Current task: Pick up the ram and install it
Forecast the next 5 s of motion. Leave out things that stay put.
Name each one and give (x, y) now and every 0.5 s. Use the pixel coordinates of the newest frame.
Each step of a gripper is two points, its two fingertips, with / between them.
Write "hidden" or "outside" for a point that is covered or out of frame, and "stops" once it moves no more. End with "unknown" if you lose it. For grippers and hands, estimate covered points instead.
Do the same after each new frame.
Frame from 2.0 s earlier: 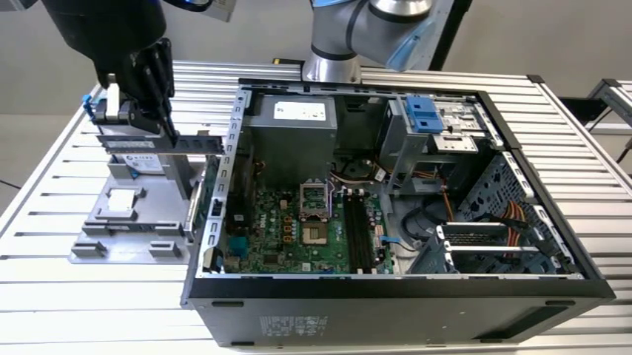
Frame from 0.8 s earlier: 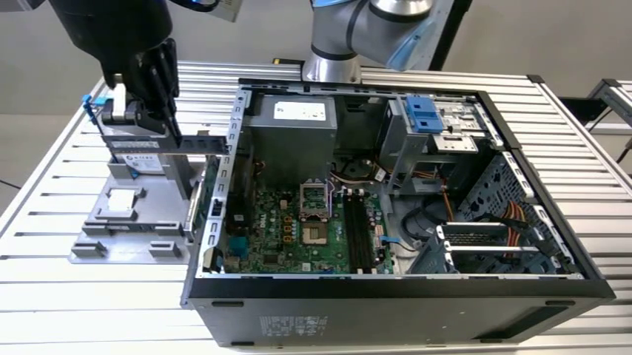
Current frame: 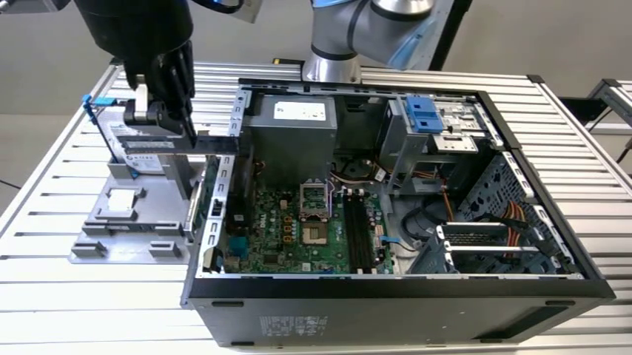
RAM stick: (180, 145) (189, 145) (199, 145) (207, 145) (212, 145) (217, 145) (221, 145) (224, 145) (227, 145) (231, 146) (234, 146)
gripper: (187, 143)/(187, 143) (197, 143)/(197, 143) (207, 143)/(207, 143) (214, 143)/(214, 143) (219, 143)/(219, 143) (222, 143)/(222, 143) (228, 143)/(228, 143) (231, 144)/(231, 144) (235, 144)/(235, 144) (238, 144)/(238, 144) (240, 144)/(240, 144)

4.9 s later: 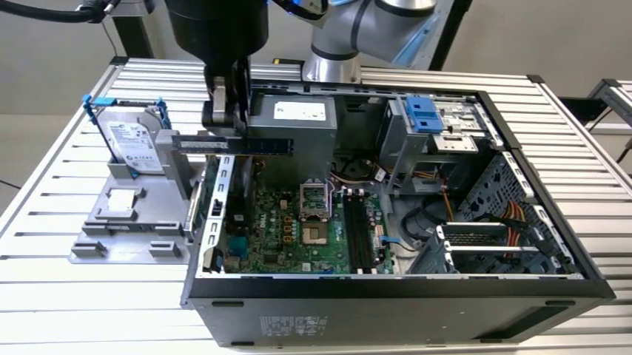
RAM stick: (233, 146) (237, 146) (242, 146) (246, 146) (250, 146) (255, 146) (260, 146) (265, 146) (269, 146) (273, 146) (276, 146)
gripper: (240, 144)/(240, 144) (243, 144)/(243, 144) (248, 144)/(248, 144) (252, 144)/(252, 144) (257, 144)/(257, 144) (261, 144)/(261, 144) (266, 144)/(266, 144) (270, 144)/(270, 144) (274, 144)/(274, 144) (278, 144)/(278, 144) (282, 144)/(282, 144)

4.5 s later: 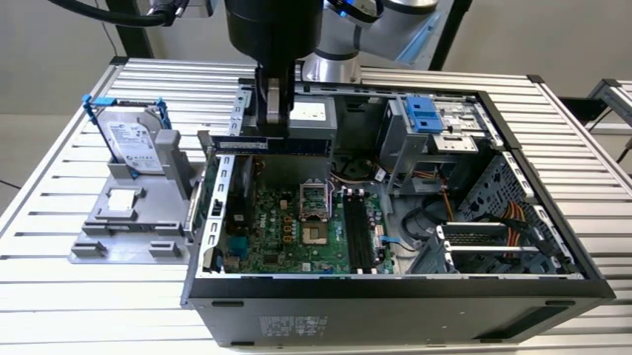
RAM stick: (273, 146) (276, 146) (279, 146) (282, 146) (285, 146) (289, 146) (292, 146) (296, 146) (300, 146) (306, 147) (311, 147)
gripper: (278, 144)/(278, 144) (282, 144)/(282, 144) (285, 144)/(285, 144) (289, 145)/(289, 145) (292, 145)/(292, 145) (295, 145)/(295, 145) (298, 145)/(298, 145) (302, 145)/(302, 145) (306, 145)/(306, 145) (311, 145)/(311, 145) (317, 145)/(317, 145)

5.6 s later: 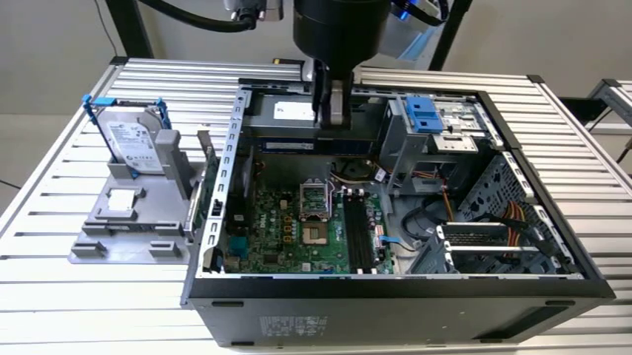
RAM stick: (316, 147) (321, 147) (326, 147) (330, 147) (334, 147) (335, 147) (336, 147) (340, 147) (343, 147) (347, 147) (352, 147)
gripper: (323, 145)/(323, 145) (327, 145)/(327, 145) (333, 145)/(333, 145) (336, 145)/(336, 145) (340, 145)/(340, 145) (341, 145)/(341, 145) (341, 145)/(341, 145) (341, 145)/(341, 145) (345, 146)/(345, 146) (353, 146)/(353, 146) (359, 146)/(359, 146)

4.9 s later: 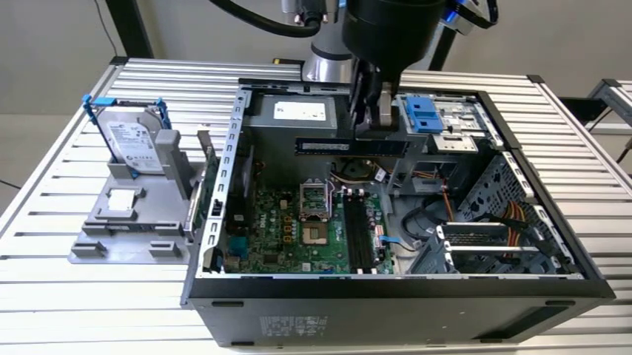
RAM stick: (352, 147) (356, 148) (360, 148) (363, 148) (367, 148) (371, 148) (374, 148) (377, 148) (380, 148) (383, 148) (386, 148)
gripper: (358, 146)/(358, 146) (362, 146)/(362, 146) (365, 146)/(365, 146) (370, 146)/(370, 146) (374, 146)/(374, 146) (377, 146)/(377, 146) (380, 146)/(380, 146) (384, 146)/(384, 146) (387, 146)/(387, 146) (389, 146)/(389, 146) (392, 146)/(392, 146)

